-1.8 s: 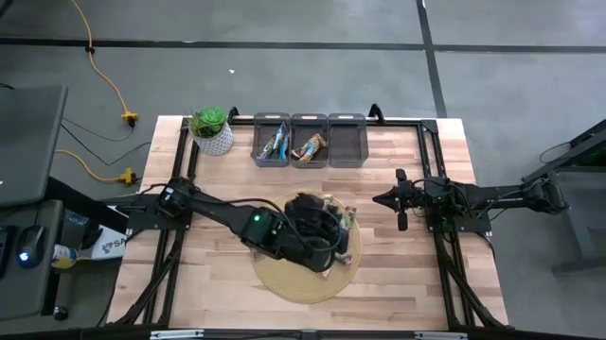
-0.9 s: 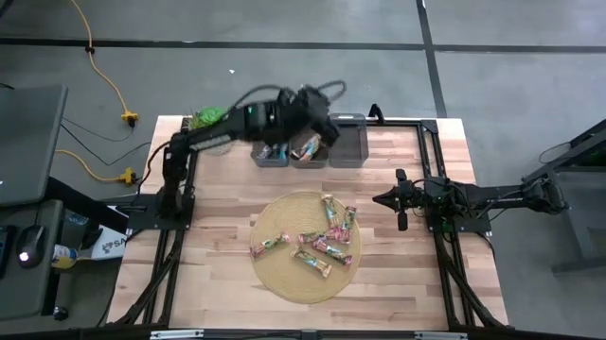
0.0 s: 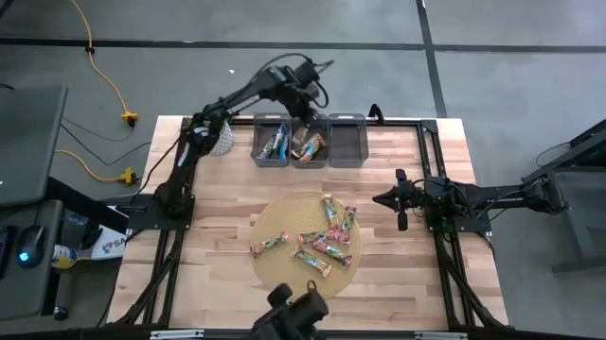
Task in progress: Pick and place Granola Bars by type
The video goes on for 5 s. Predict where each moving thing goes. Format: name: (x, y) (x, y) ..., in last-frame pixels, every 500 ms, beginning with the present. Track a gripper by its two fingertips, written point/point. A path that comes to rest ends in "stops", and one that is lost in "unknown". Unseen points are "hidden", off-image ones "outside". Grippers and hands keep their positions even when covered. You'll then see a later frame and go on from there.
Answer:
tan granola bar: (302, 130) (303, 143) stops
robot's left gripper: (305, 118)/(309, 121) (308, 134)/(312, 138) (307, 137)/(313, 143) (305, 131)/(314, 138) (307, 116)/(318, 122) (320, 123)/(332, 132) (313, 143)/(328, 153) (297, 141)/(309, 155) (279, 127)/(289, 143) (264, 127)/(275, 142) (271, 161)/(277, 174)

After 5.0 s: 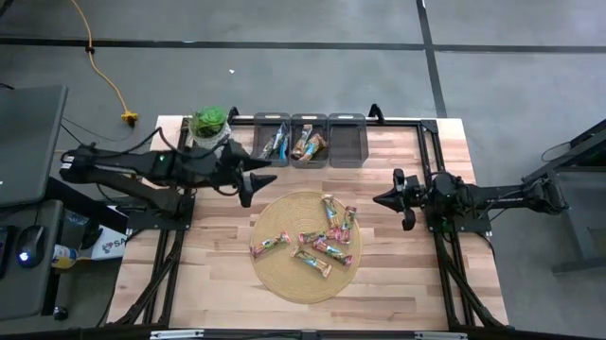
robot's left gripper: (271, 161)/(277, 174) (261, 162)/(266, 174) (254, 167)/(258, 179) (255, 175)/(254, 189) (251, 182)/(248, 195) (250, 181)/(247, 195) (249, 191)/(245, 206) (250, 200)/(244, 215) stops
robot's right gripper: (373, 200)/(373, 200) (376, 202)/(376, 202) (379, 197)/(379, 197) (413, 173)/(413, 173) (431, 151)/(431, 151) (402, 139)/(402, 139) (356, 127)/(356, 127) (323, 172)/(330, 166) (327, 187)/(338, 182) (323, 204)/(337, 198) (321, 209)/(335, 204)

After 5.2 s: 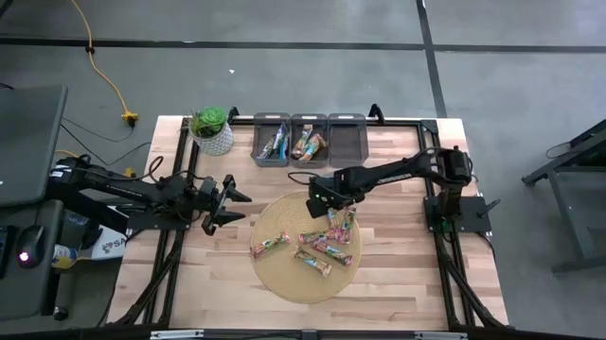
tan granola bar: (331, 212) (331, 212) (331, 212) (330, 212) (327, 212) (323, 212) (322, 213) (321, 215) (319, 216) (318, 216) (310, 177)
robot's right gripper: (320, 211)/(334, 206) (321, 212)/(335, 208) (324, 211)/(334, 208) (325, 211)/(332, 208) (324, 210)/(330, 208) (316, 209)/(321, 207) (316, 209)/(321, 207) (316, 211)/(321, 209) (314, 214)/(318, 213) (314, 210)/(316, 210) (294, 187)/(296, 186)

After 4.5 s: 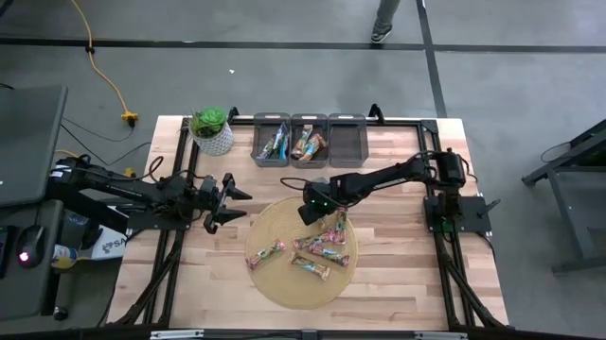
tan granola bar: (318, 216) (310, 177) (301, 138) (310, 113) (311, 114) (308, 132) (307, 141) stops
robot's right gripper: (314, 210)/(316, 210) (294, 187)/(296, 186) (299, 139)/(301, 138) (314, 102)/(316, 101) (299, 113)/(300, 112) (307, 139)/(308, 138) (306, 139)/(310, 136) (300, 136)/(305, 131) (293, 160)/(296, 151) (309, 228)/(311, 211) (306, 272)/(308, 252)

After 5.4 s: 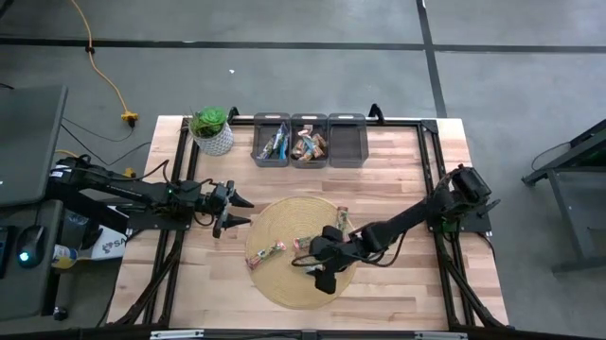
tan granola bar: (310, 265) (310, 265) (312, 263) (312, 263) (310, 265) (307, 268) (288, 239) (289, 187) (296, 130) (304, 103) (309, 137)
robot's right gripper: (306, 273)/(309, 255) (306, 281)/(308, 263) (306, 275)/(310, 259) (308, 272)/(311, 260) (309, 270)/(311, 263) (304, 271)/(305, 267) (281, 245)/(282, 242) (286, 160)/(288, 156) (299, 109)/(302, 106) (299, 103)/(302, 101) (307, 139)/(309, 137)

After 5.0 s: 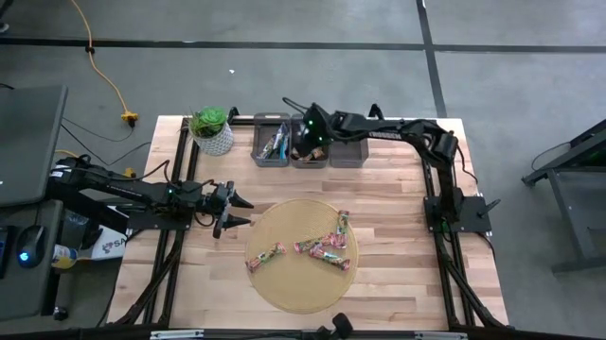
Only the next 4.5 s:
robot's right gripper: (307, 139)/(309, 137) (307, 142)/(311, 140) (292, 140)/(298, 133) (269, 190)/(270, 178) (264, 229)/(264, 214) (253, 220)/(254, 204) (247, 225)/(248, 211) (272, 257)/(267, 245) (270, 257)/(264, 246) (272, 261)/(266, 250)

